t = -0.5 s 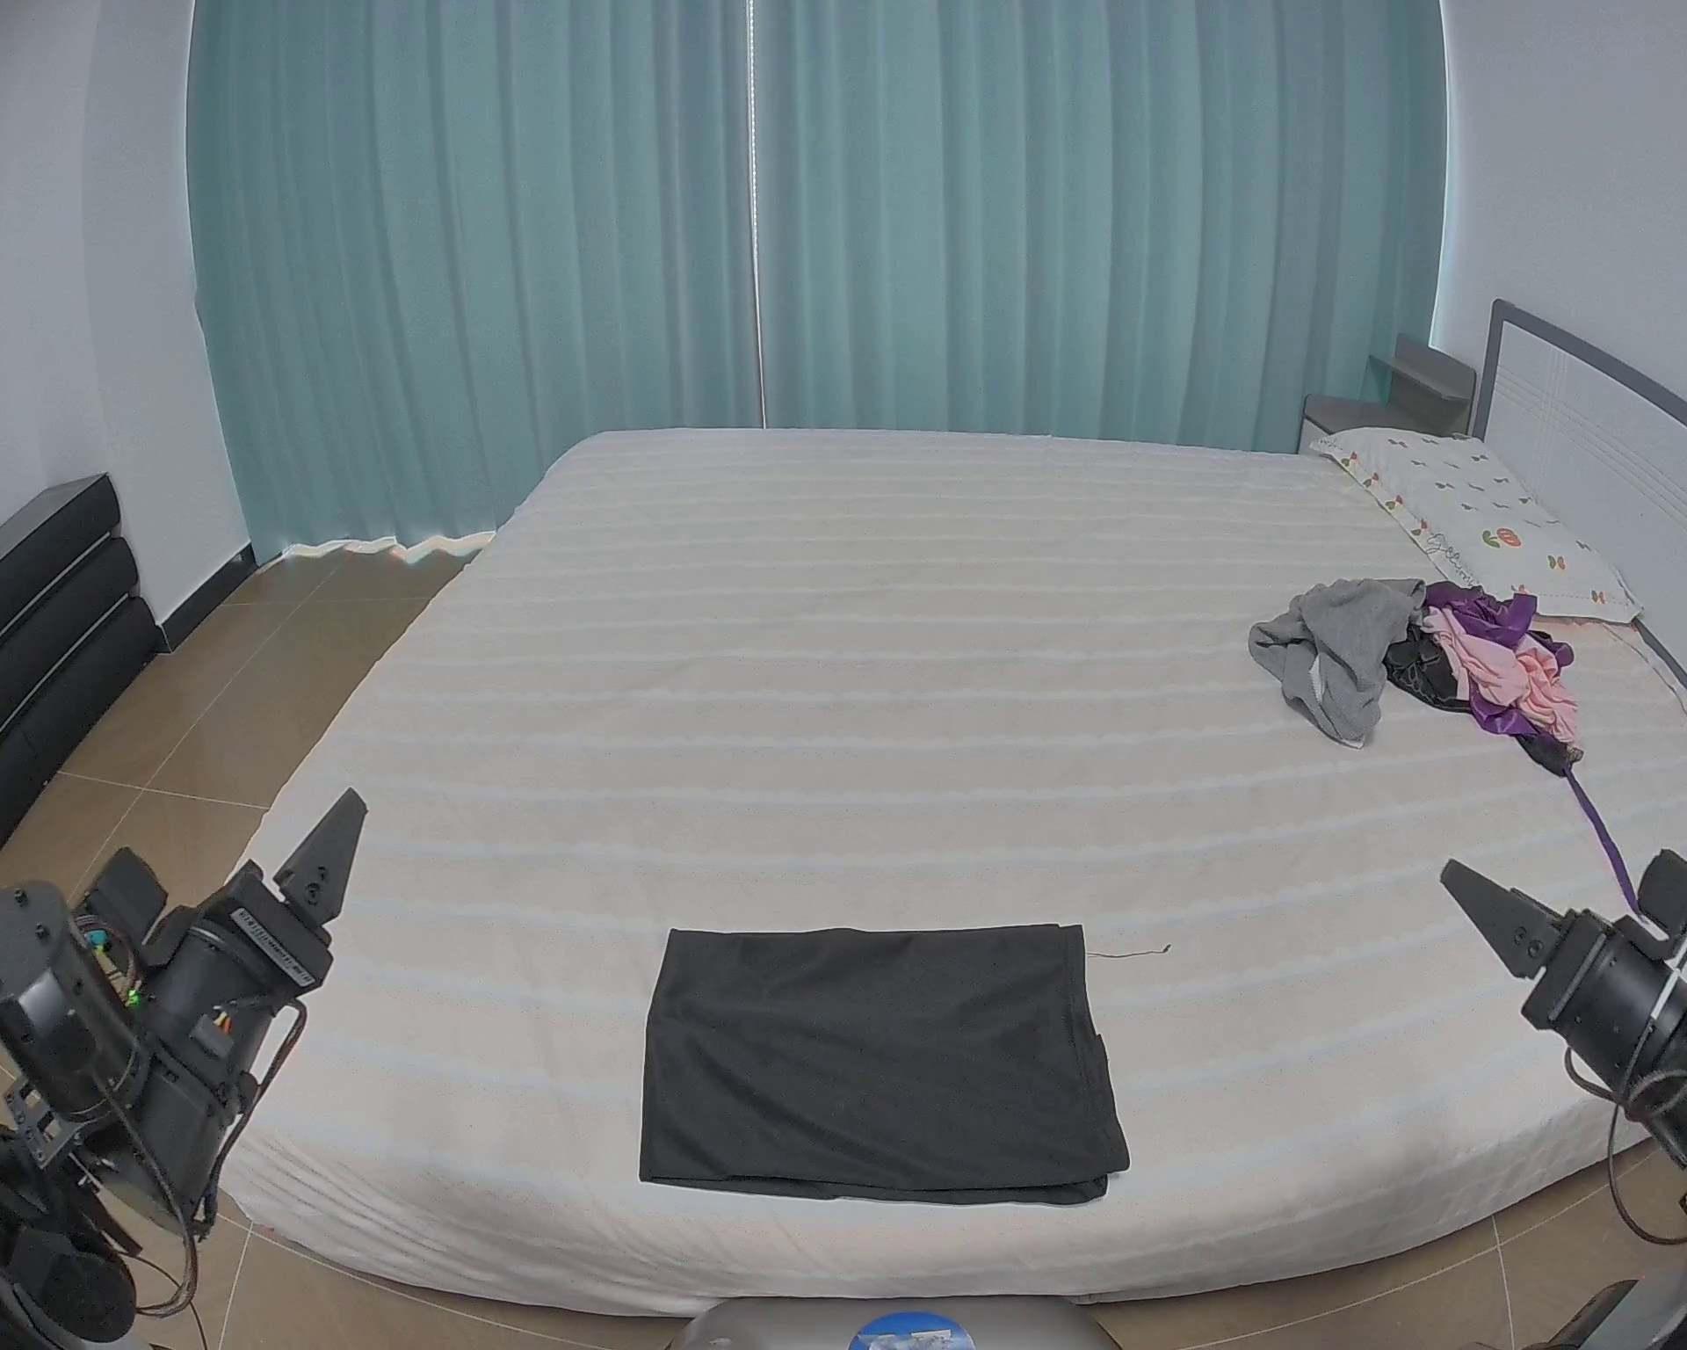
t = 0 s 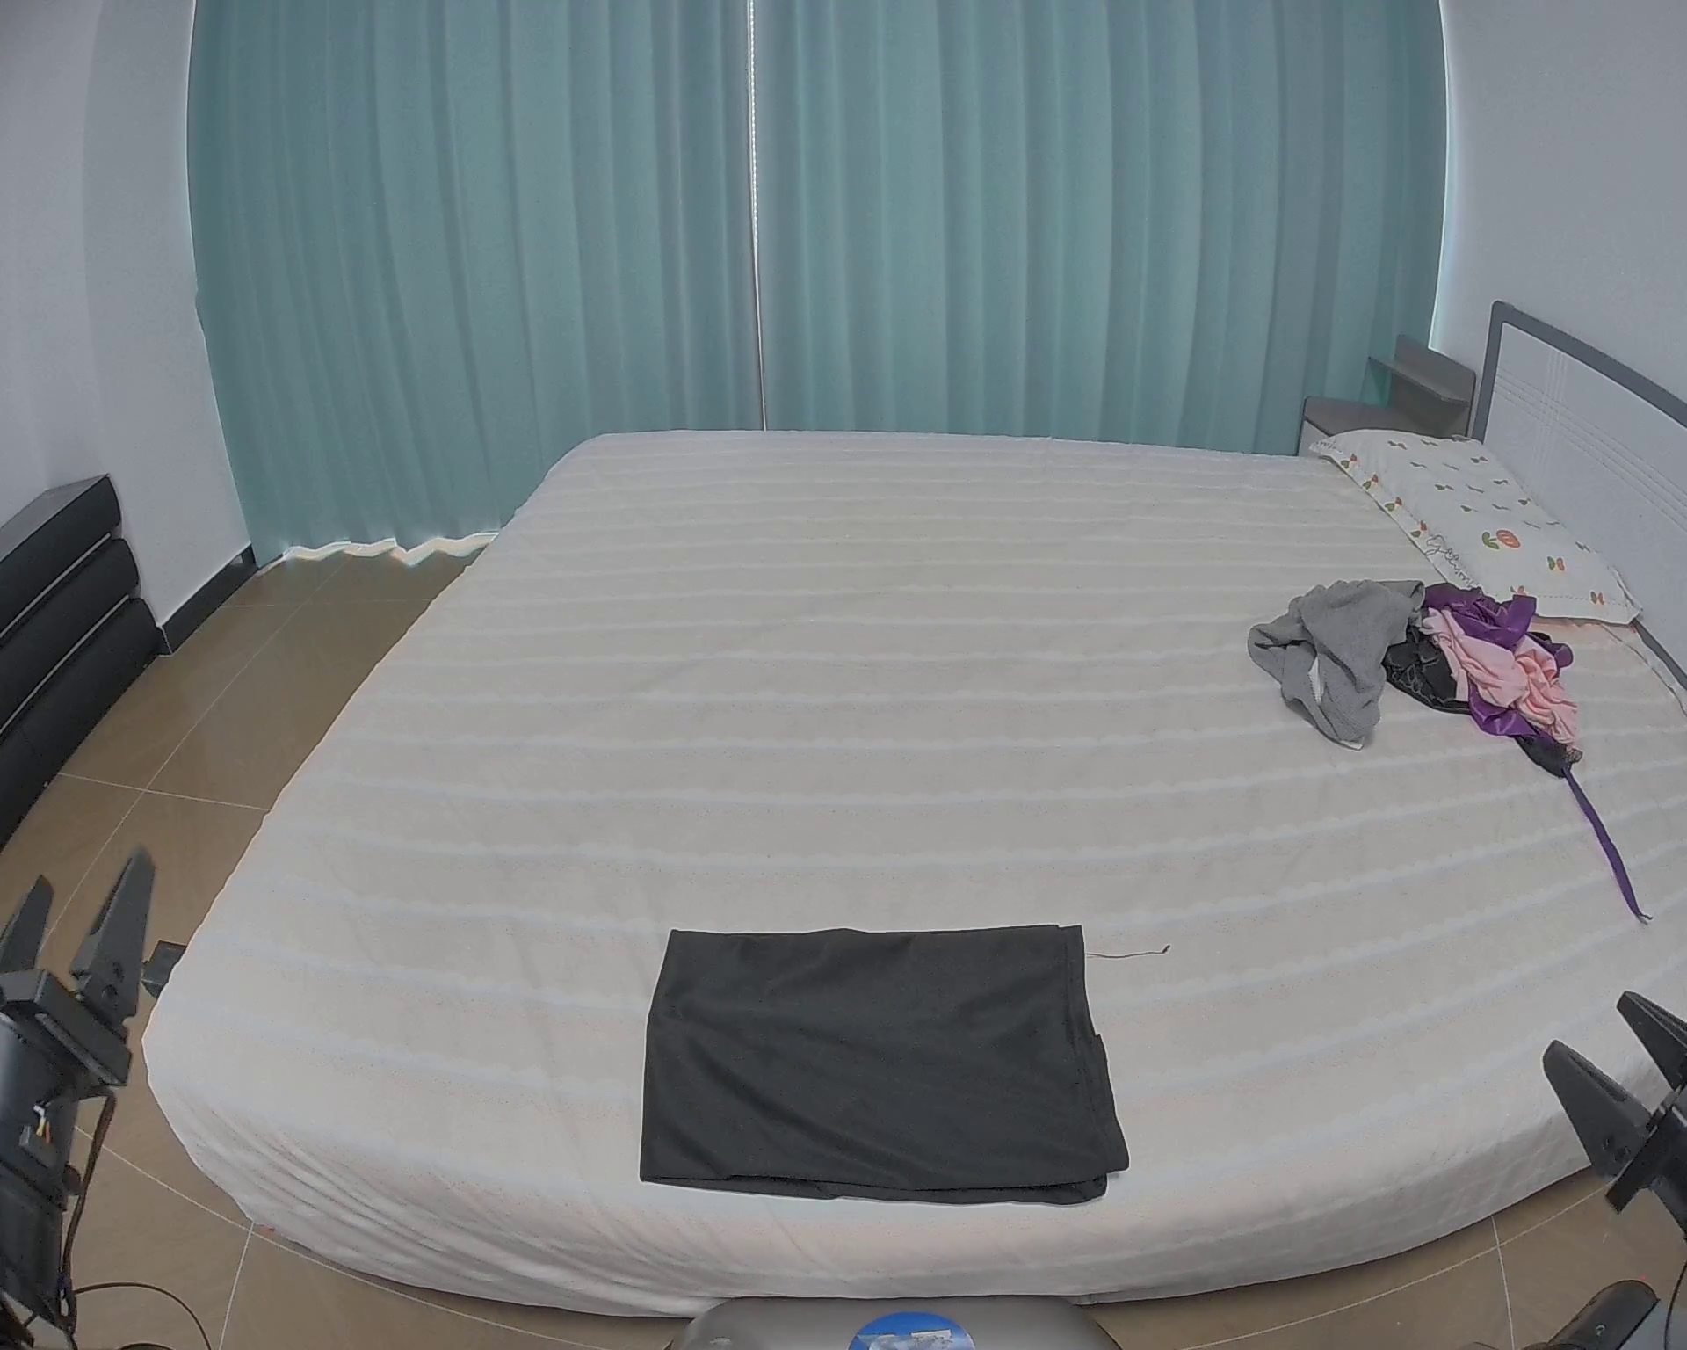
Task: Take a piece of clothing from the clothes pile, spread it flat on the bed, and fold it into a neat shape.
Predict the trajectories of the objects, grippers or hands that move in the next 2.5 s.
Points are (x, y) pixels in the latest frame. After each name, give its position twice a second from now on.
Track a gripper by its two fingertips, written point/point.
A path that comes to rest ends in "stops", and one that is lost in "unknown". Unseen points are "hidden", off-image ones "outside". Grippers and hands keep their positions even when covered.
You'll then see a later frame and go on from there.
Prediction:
robot's left gripper: (53, 890)/(149, 861) outside/(14, 958) outside (8, 1082)/(108, 1113) (55, 1105)/(167, 1160) (81, 1124)/(201, 1190)
robot's right gripper: (1546, 1047)/(1616, 1004) (1595, 1120)/outside (1605, 1115)/outside (1604, 1116)/outside (1570, 1150)/(1663, 1086) (1579, 1141)/(1671, 1073)

